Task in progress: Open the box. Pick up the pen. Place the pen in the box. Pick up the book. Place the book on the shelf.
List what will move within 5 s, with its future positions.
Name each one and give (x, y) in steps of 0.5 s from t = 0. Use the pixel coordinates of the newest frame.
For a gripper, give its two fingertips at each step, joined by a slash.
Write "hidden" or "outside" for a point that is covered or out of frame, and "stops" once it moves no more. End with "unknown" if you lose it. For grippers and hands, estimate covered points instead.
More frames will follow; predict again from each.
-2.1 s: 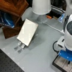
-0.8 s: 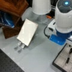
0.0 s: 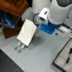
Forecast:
white robot gripper: (45, 28)/(56, 34) (39, 26)/(50, 33) (32, 24)/(42, 33) (28, 23)/(36, 32) (28, 23)/(35, 32) (29, 24)/(34, 32) (29, 25)/(34, 32) (30, 25)/(33, 32) (30, 25)/(32, 32) (30, 27)/(32, 31) (31, 28)/(31, 30)

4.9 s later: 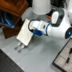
cream-white book: (27, 32) (27, 31) (27, 31) (28, 30) (28, 28) (29, 26) (30, 24) (30, 19) (29, 12) (27, 6) (24, 3)
white robot gripper: (31, 28)/(31, 30) (31, 28)/(31, 30) (31, 27)/(32, 29) (31, 26)/(32, 28) (32, 25)/(33, 27) (34, 24)/(34, 25) (35, 22)/(36, 24) (35, 18)/(35, 20) (33, 12)/(34, 14) (30, 5)/(30, 7) (25, 1)/(26, 2)

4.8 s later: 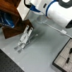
cream-white book: (26, 4) (22, 2) (21, 2) (20, 2) (21, 4) (22, 5) stops
white robot gripper: (27, 1)/(28, 3) (22, 0)/(23, 0) (21, 0)/(22, 0) (19, 0)/(21, 0) (19, 0)/(24, 2) (22, 0)/(28, 3) (29, 0)/(38, 3) (35, 0)/(45, 4) (36, 4)/(47, 11) (36, 11)/(48, 17) (37, 17)/(48, 23)

